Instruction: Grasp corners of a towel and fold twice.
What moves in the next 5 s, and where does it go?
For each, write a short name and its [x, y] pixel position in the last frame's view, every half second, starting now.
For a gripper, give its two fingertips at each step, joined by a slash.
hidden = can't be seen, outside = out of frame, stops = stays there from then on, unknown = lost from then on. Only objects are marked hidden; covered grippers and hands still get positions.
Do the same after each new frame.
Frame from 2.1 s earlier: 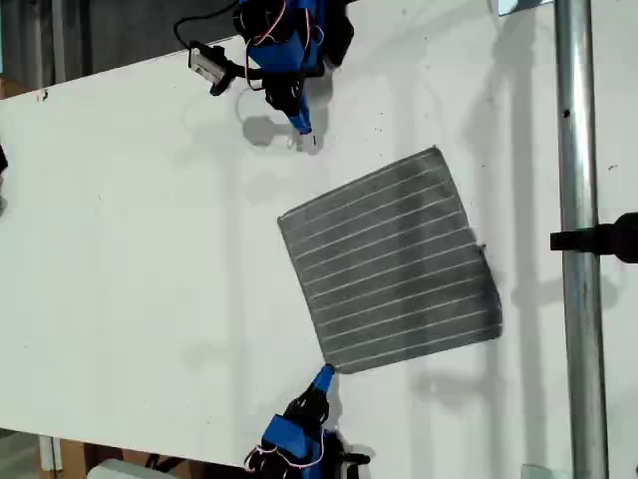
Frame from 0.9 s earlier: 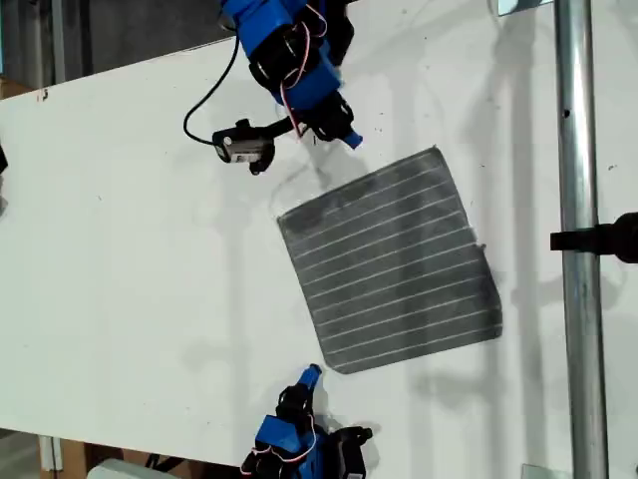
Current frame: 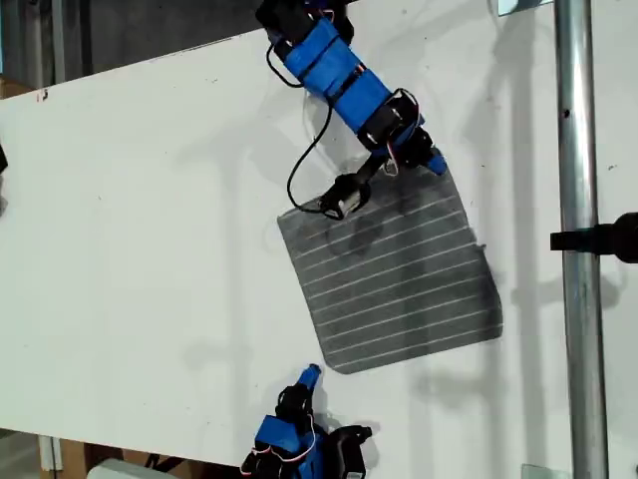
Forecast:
gray striped towel: [391, 263] [392, 263] [393, 262] [393, 262] [393, 262] [393, 262] [393, 262] [386, 266] [382, 268] stops
robot's left gripper: [316, 367]/[316, 367] [316, 367]/[316, 367] [320, 365]/[320, 365] [366, 362]/[366, 362] [430, 328]/[435, 325] [459, 326]/[481, 323] [466, 321]/[484, 318] [439, 346]/[458, 335] [435, 356]/[454, 344] [439, 379]/[464, 369] [445, 367]/[470, 358]
robot's right gripper: [400, 142]/[428, 163] [402, 161]/[415, 172] [406, 178]/[406, 178] [404, 180]/[405, 180] [404, 180]/[405, 180] [404, 180]/[405, 180] [404, 180]/[405, 180] [403, 179]/[404, 179] stops

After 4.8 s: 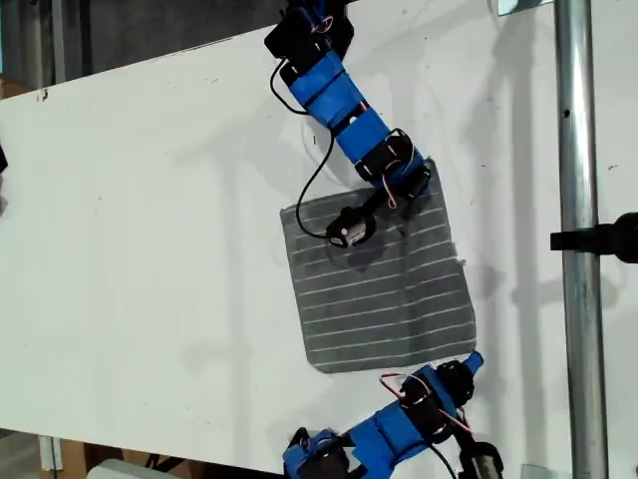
gray striped towel: [379, 269] [379, 269] [378, 269] [390, 269] [402, 269] [375, 273] [348, 277] [327, 280] [334, 284] [344, 298] [349, 306]
robot's left gripper: [442, 377]/[468, 367] [440, 348]/[463, 339] [440, 347]/[454, 338] [447, 346]/[448, 345] [471, 353]/[472, 353] [400, 358]/[401, 358] [306, 359]/[306, 358] [343, 353]/[344, 353] [364, 348]/[365, 348] [363, 396]/[368, 387] [362, 401]/[366, 395]
robot's right gripper: [399, 181]/[400, 181] [399, 180]/[399, 181] [399, 180]/[399, 180] [401, 177]/[402, 177] [435, 169]/[436, 169] [376, 189]/[376, 190] [282, 222]/[282, 223] [299, 208]/[299, 209] [300, 201]/[301, 203] [281, 173]/[296, 203] [287, 178]/[300, 208]

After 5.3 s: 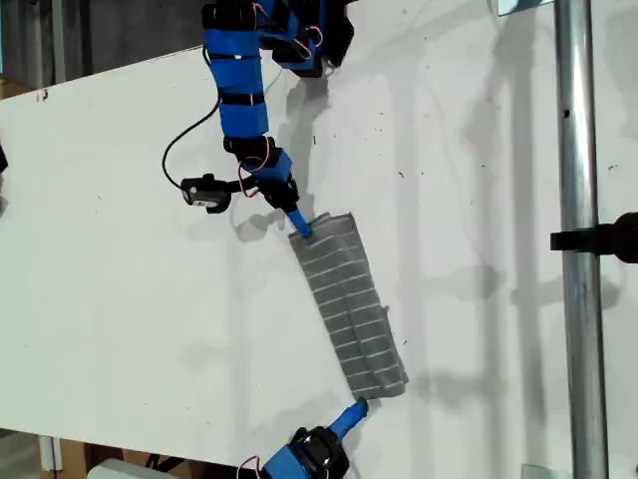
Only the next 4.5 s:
gray striped towel: [349, 306] [350, 306] [349, 298] [347, 287] [346, 277] [347, 277] [343, 253] [337, 220] [343, 232] [343, 232]
robot's right gripper: [292, 200]/[302, 229] [306, 228]/[311, 250] [321, 205]/[332, 230] [306, 172]/[318, 201] [311, 166]/[322, 195] [327, 205]/[335, 225] [309, 121]/[310, 122] [326, 209]/[326, 209] [301, 237]/[303, 245] [283, 162]/[282, 164]

